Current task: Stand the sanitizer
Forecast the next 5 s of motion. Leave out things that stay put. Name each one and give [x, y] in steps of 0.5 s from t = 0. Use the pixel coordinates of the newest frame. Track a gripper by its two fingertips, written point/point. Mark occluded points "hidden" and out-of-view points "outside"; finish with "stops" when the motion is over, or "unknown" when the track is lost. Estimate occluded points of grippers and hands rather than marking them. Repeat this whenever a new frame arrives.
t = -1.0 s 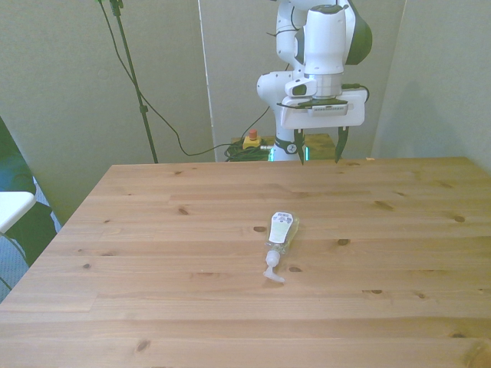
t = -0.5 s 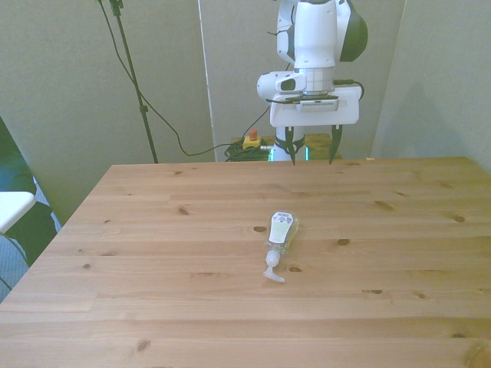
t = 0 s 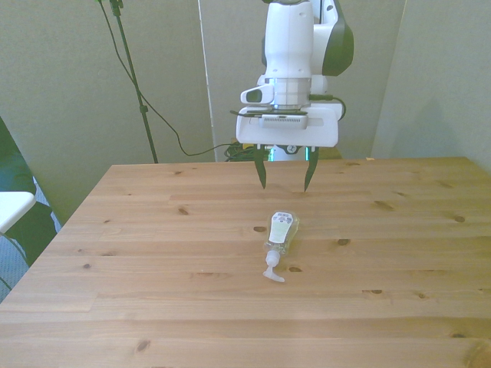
clear pump bottle of sanitizer: [280, 242] [280, 242] [280, 242] [280, 242] [280, 242] [288, 232] [307, 205] [310, 203] [338, 240] [350, 257] [346, 261]
robot gripper: [264, 189]/[305, 192] [252, 232]/[295, 239] [255, 264]/[298, 272] [251, 268]/[292, 278] [259, 269]/[285, 275] [271, 252]/[288, 256] [290, 213]/[309, 215] [293, 198]/[310, 205] [326, 230]/[345, 240] [341, 243]/[362, 255] [339, 244]/[360, 256]

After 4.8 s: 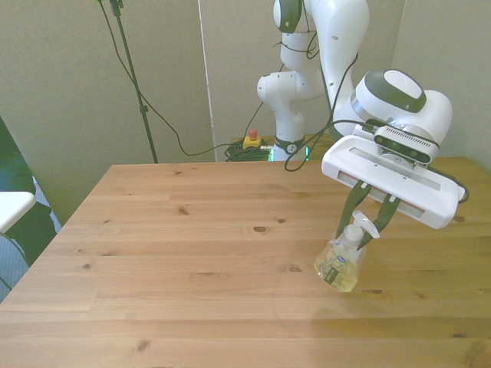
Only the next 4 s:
clear pump bottle of sanitizer: [344, 255] [350, 271] [339, 279] [328, 288] [318, 279] stops
robot gripper: [336, 238]/[357, 250] [343, 252]/[364, 265] [331, 261]/[352, 274] [320, 271]/[339, 284] [308, 260]/[329, 275] [300, 254]/[334, 278] [320, 235]/[371, 261] [347, 195]/[403, 209] [343, 192]/[393, 198]

